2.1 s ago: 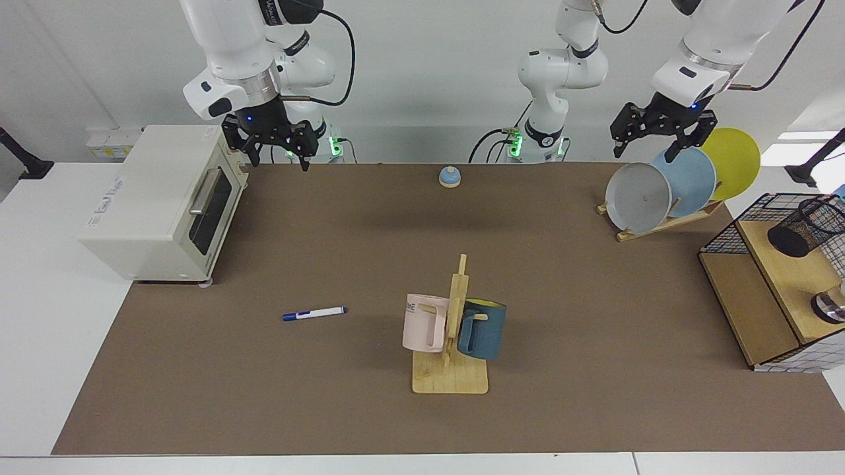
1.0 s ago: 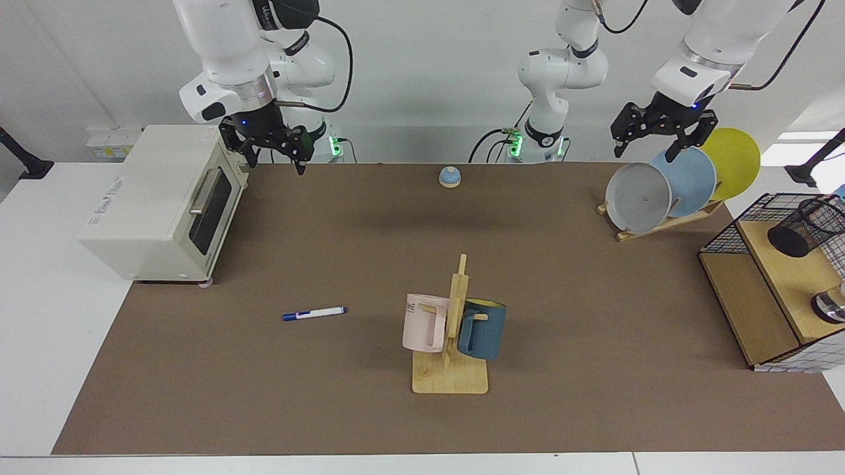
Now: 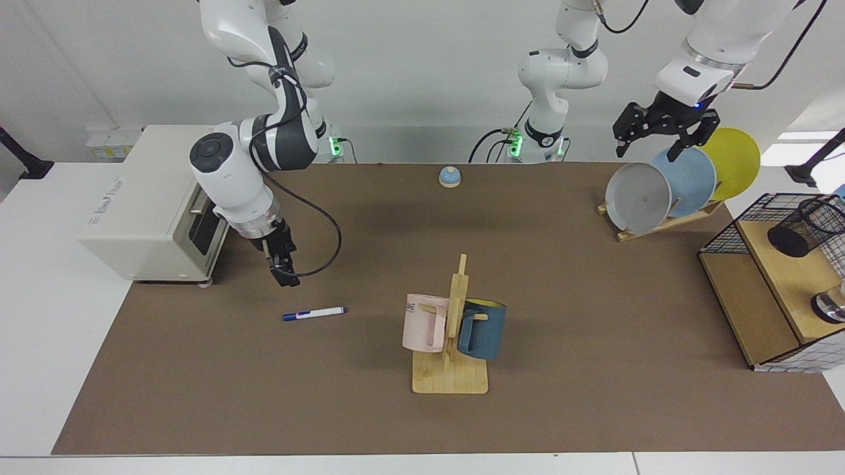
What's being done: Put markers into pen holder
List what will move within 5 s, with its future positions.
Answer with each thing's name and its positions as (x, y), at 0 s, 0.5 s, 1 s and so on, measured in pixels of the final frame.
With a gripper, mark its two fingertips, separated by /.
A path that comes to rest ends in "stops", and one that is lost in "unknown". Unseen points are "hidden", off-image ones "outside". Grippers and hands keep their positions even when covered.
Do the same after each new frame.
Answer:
white marker with blue cap: (314, 313) (315, 313) (316, 313) (316, 313) (316, 313) (316, 313) (316, 313) (315, 311) (306, 249) (310, 201) (354, 171)
robot's left gripper: (621, 154)/(668, 158) (621, 154)/(668, 158) (619, 152)/(666, 155) (619, 152)/(665, 155) (618, 152)/(665, 156) (617, 151)/(664, 155) (617, 150)/(664, 154) (617, 150)/(664, 154) (611, 148)/(658, 153) (597, 146)/(644, 152) (574, 142)/(620, 156)
robot's right gripper: (292, 252)/(295, 283) (314, 283)/(308, 315) (313, 291)/(307, 323) (312, 292)/(307, 323) (308, 297)/(306, 323) (306, 303)/(304, 323) (305, 311)/(305, 317) (306, 306)/(305, 312) (296, 252)/(296, 258) (318, 179)/(318, 184) (401, 158)/(401, 163)

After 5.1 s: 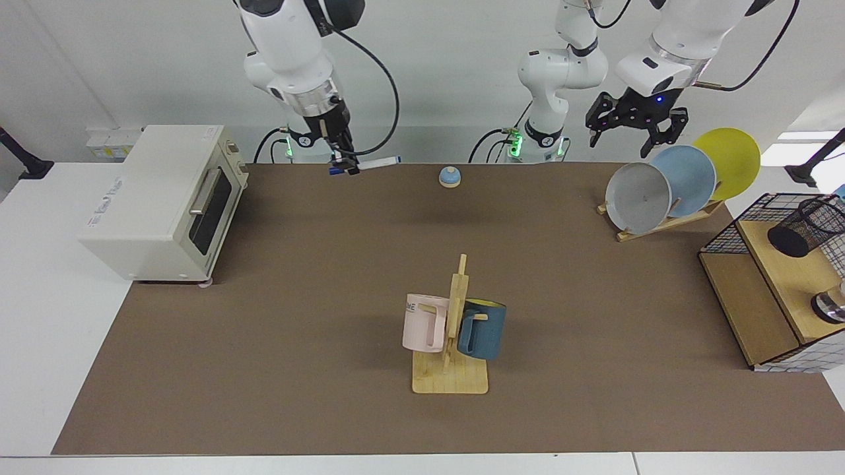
white marker with blue cap: (364, 165) (418, 159) (431, 166) (441, 171) (441, 172) (438, 174) (437, 175) (437, 175) (437, 176) (446, 184) (493, 203)
robot's left gripper: (562, 140)/(607, 157) (523, 138)/(554, 168) (474, 140)/(491, 171) (461, 155)/(474, 187) (453, 160)/(463, 187) (448, 161)/(456, 184) (447, 171)/(451, 182) (443, 174)/(444, 180) (442, 175)/(444, 181) (452, 181)/(455, 186) (506, 199)/(511, 204)
robot's right gripper: (405, 158)/(405, 163) (416, 166)/(417, 171) (429, 175)/(431, 179) (429, 174)/(431, 179) (430, 176)/(432, 181) (429, 178)/(431, 182) (428, 178)/(429, 183) (428, 179)/(429, 183) (422, 179)/(426, 188) (340, 190)/(367, 208) (293, 195)/(336, 199)

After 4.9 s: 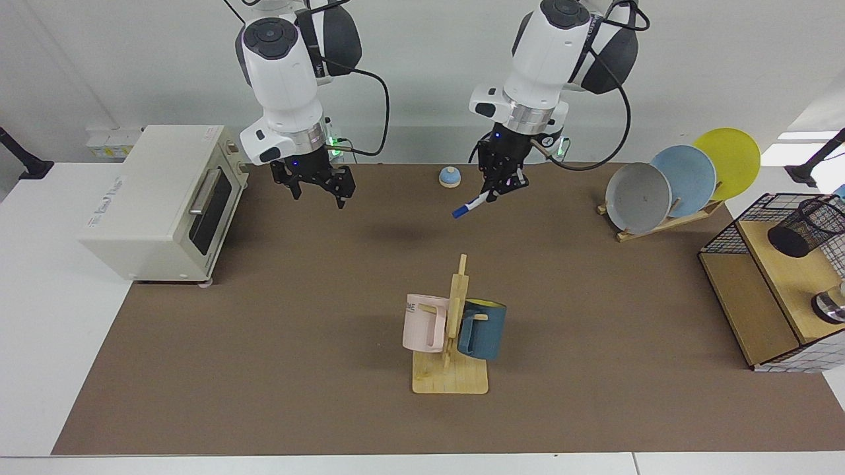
white marker with blue cap: (478, 201) (565, 211) (646, 195) (734, 182) (844, 177) hidden hidden hidden hidden hidden hidden
robot's left gripper: (494, 196)/(499, 201) (573, 203)/(579, 208) (655, 177)/(663, 180) (754, 153)/(763, 155) outside outside outside outside outside stops
robot's right gripper: (297, 196)/(338, 203) (264, 172)/(311, 173) (272, 156)/(319, 157) (278, 145)/(324, 146) (269, 153)/(315, 154) (260, 166)/(306, 168) stops

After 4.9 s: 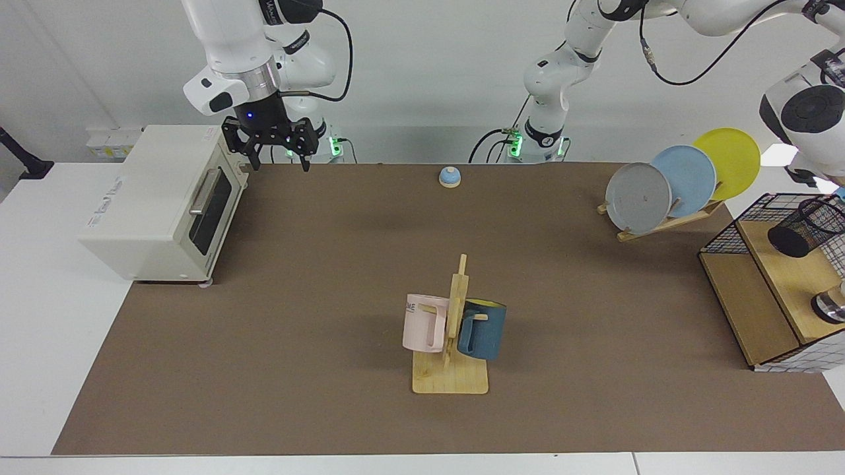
white marker with blue cap: hidden hidden (844, 233) (842, 231) hidden (841, 206) (831, 213) (817, 221) (808, 227) stops
robot's left gripper: outside outside outside outside outside outside outside (837, 210)/(841, 216) (830, 216)/(834, 222) stops

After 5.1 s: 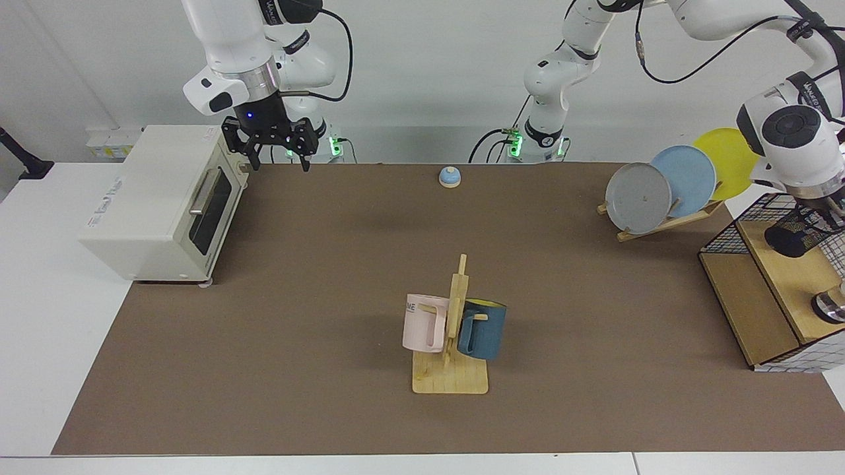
robot's left gripper: (831, 216)/(835, 221) (833, 212)/(838, 220) (834, 211)/(840, 219) (833, 207)/(839, 216) (836, 199)/(843, 207) (830, 192)/(840, 199) (761, 195)/(773, 200) (695, 181)/(723, 189) (661, 168)/(710, 177) (650, 161)/(701, 169) (648, 156)/(699, 165)

